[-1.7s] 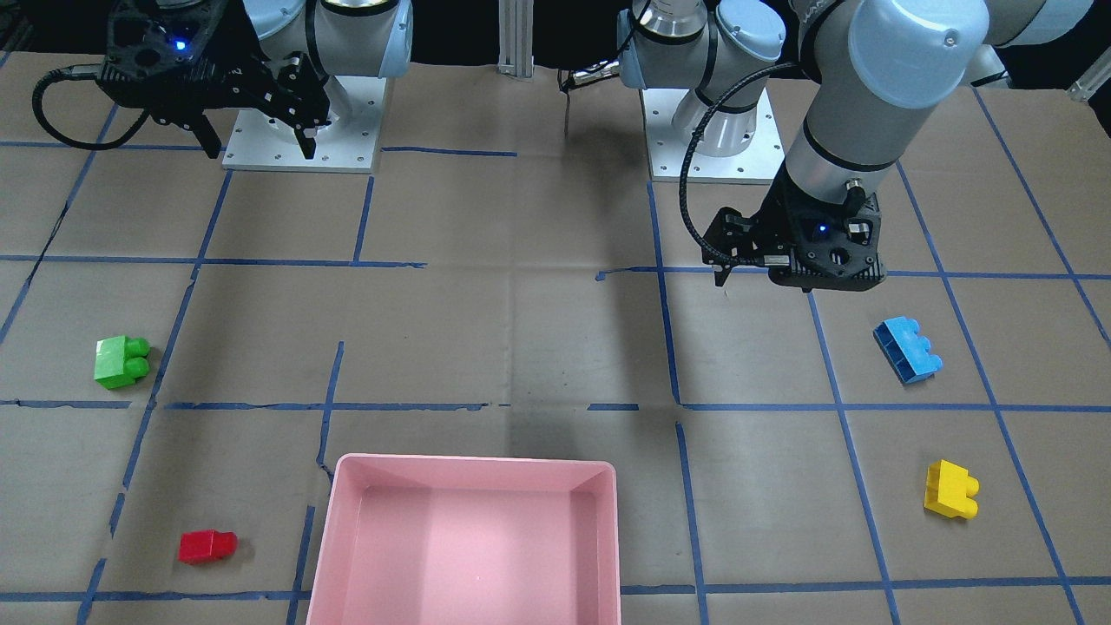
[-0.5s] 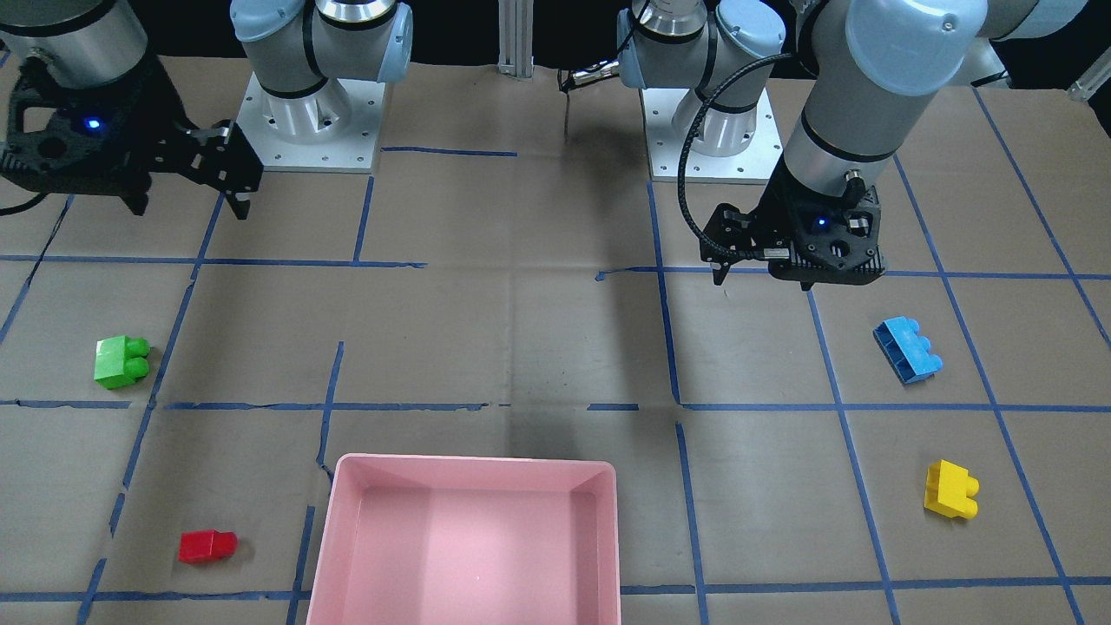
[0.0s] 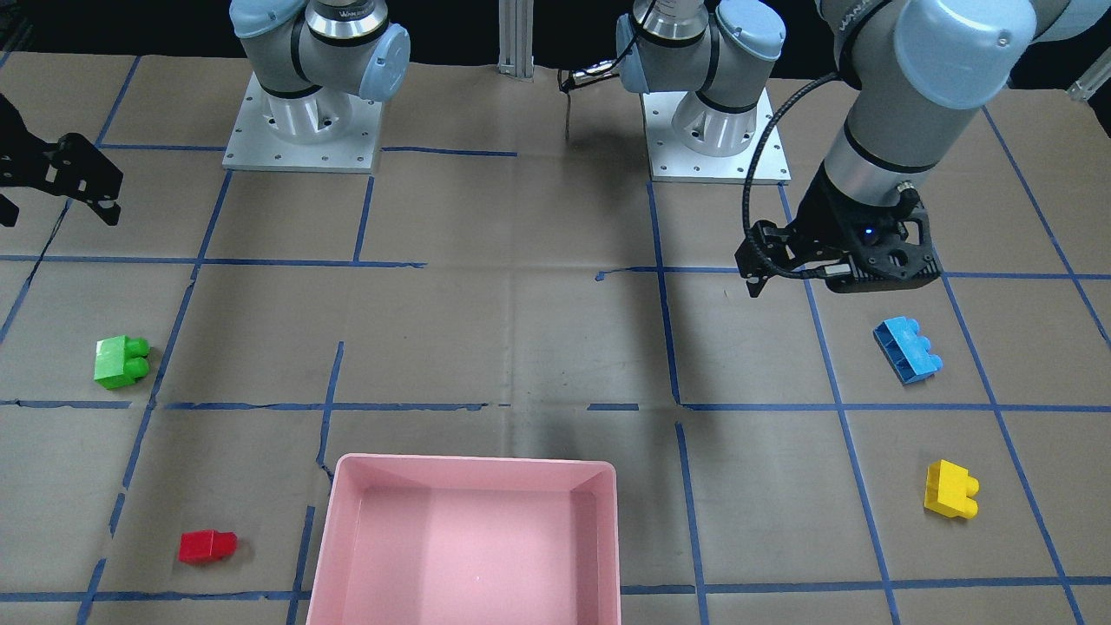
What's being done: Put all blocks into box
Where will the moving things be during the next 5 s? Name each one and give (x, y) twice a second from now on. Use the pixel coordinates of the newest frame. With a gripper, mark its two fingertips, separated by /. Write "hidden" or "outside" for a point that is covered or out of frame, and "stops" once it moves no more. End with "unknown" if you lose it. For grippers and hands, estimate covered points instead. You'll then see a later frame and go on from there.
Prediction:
green block: (122, 361) (122, 361) (122, 361) (122, 361) (122, 362) (122, 363) (118, 365) (111, 368) (48, 370) (2, 360) (43, 337)
blue block: (906, 349) (906, 349) (906, 349) (906, 349) (906, 349) (906, 349) (905, 350) (904, 351) (898, 360) (881, 378) (784, 450)
robot's left gripper: (833, 288)/(759, 294) (932, 289)/(878, 315) (978, 310)/(935, 329) (978, 341)/(929, 358) (957, 365)/(912, 381) (933, 355)/(889, 370) (928, 348)/(884, 364) (923, 355)/(893, 367) (921, 357)/(892, 368) (898, 381)/(873, 395) (819, 443)/(797, 466)
robot's right gripper: (114, 222)/(20, 223) (66, 261)/outside (94, 328)/(17, 350) (133, 352)/(66, 371) (152, 356)/(88, 374) (164, 350)/(102, 367) (159, 354)/(107, 368) (144, 360)/(100, 372) (80, 374)/(29, 383) (32, 356)/outside (77, 329)/(21, 320)

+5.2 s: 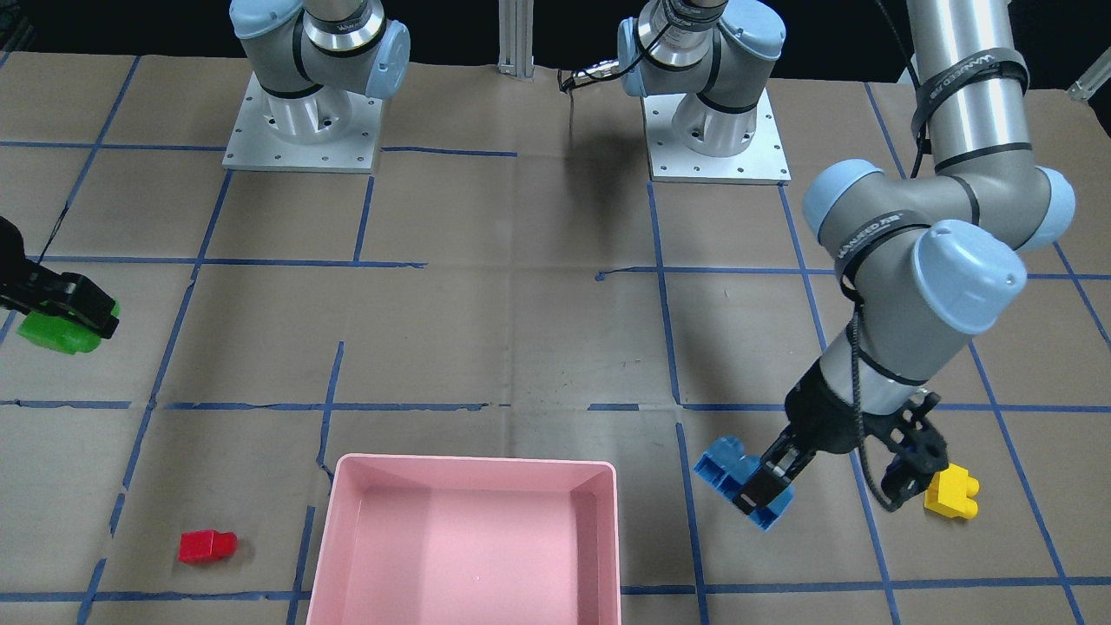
green block: (61, 328) (101, 355) (123, 392) (144, 430) (165, 468) (258, 503) (366, 537) (431, 556) stops
blue block: (743, 481) (576, 563) (545, 572) (520, 579) (495, 586) stops
robot's left gripper: (761, 479)/(738, 509) (601, 551)/(576, 593) (523, 550)/(494, 597) (553, 532)/(508, 590) (765, 514)/(707, 545) (917, 467)/(847, 465) (978, 474)/(909, 453) (979, 492)/(911, 465) (981, 502)/(915, 473) (980, 510)/(914, 481) (974, 507)/(910, 478)
robot's right gripper: (112, 332)/(57, 320) (150, 353)/(96, 343) (152, 363)/(97, 355) (151, 379)/(96, 371) (198, 452)/(140, 445) (364, 527)/(306, 525) (444, 532)/(391, 532) (458, 542)/(377, 541) (371, 520)/(282, 514) (211, 520)/(118, 510) (193, 521)/(106, 518)

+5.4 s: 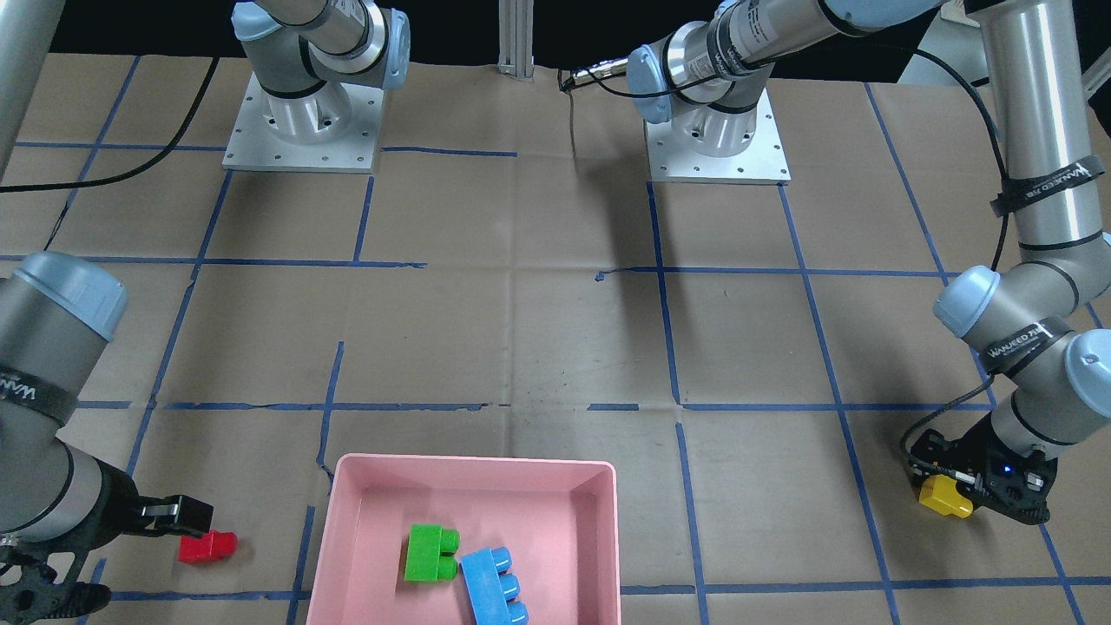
yellow block: (944, 495) (933, 491) (882, 496) (718, 529) (582, 559) (577, 576) (571, 593) stops
red block: (207, 545) (207, 545) (206, 546) (203, 547) (200, 549) (191, 554) (183, 558) (171, 565) (146, 569) (127, 571) hidden
robot's left gripper: (968, 506)/(914, 481) (961, 500)/(918, 482) (912, 495)/(868, 486) (745, 501)/(703, 513) (572, 552)/(533, 586) (522, 552)/(467, 600) (623, 556)/(553, 589) (804, 503)/(724, 516) (824, 351)/(749, 357) (803, 294)/(729, 298) (820, 291)/(742, 295)
robot's right gripper: (201, 529)/(118, 530) (216, 541)/(136, 549) (232, 541)/(156, 554) (246, 541)/(172, 554) (239, 545)/(184, 554) (230, 548)/(194, 554) (216, 551)/(201, 554) (207, 557)/(196, 559) (177, 569)/(164, 571) (206, 568)/(193, 567) (368, 574)/(357, 570)

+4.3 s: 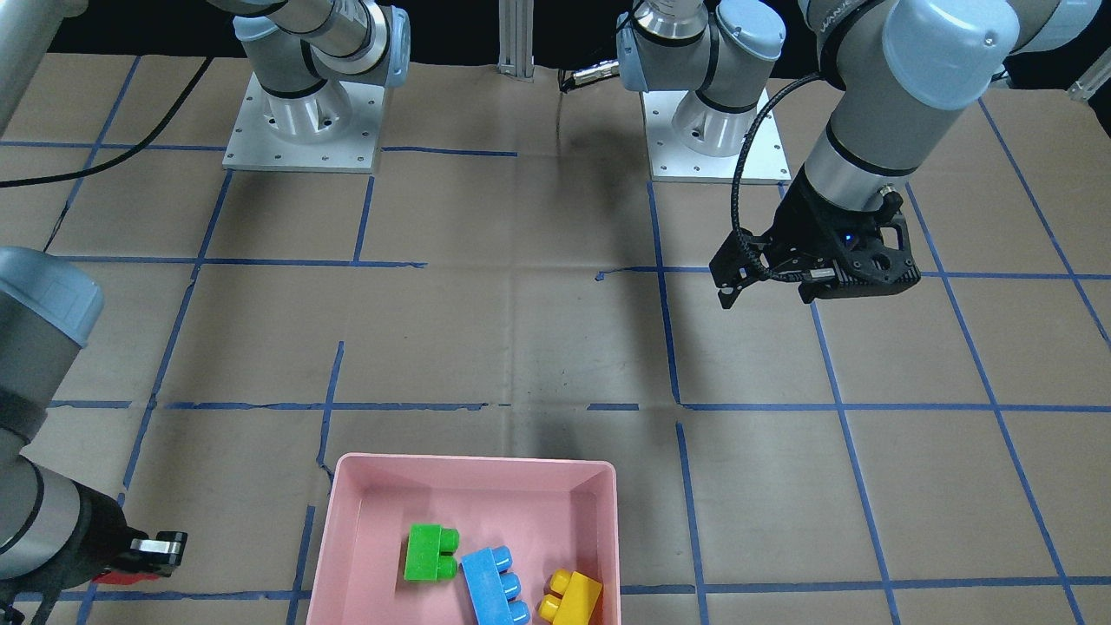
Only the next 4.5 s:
red block: (127, 571) hidden hidden (436, 609) (431, 618) stops
robot's left gripper: (799, 301)/(726, 305) (823, 290)/(745, 294) (817, 294)/(738, 297) (814, 294)/(736, 298) (814, 293)/(735, 297) stops
robot's right gripper: (175, 567)/(162, 567) (315, 571)/(303, 568) (454, 574)/(442, 570) (482, 579)/(432, 559) (416, 539)/(336, 514) (289, 466)/(197, 454) (291, 348)/(200, 337) (299, 276)/(208, 266) (295, 261)/(205, 250) (294, 260)/(203, 250)

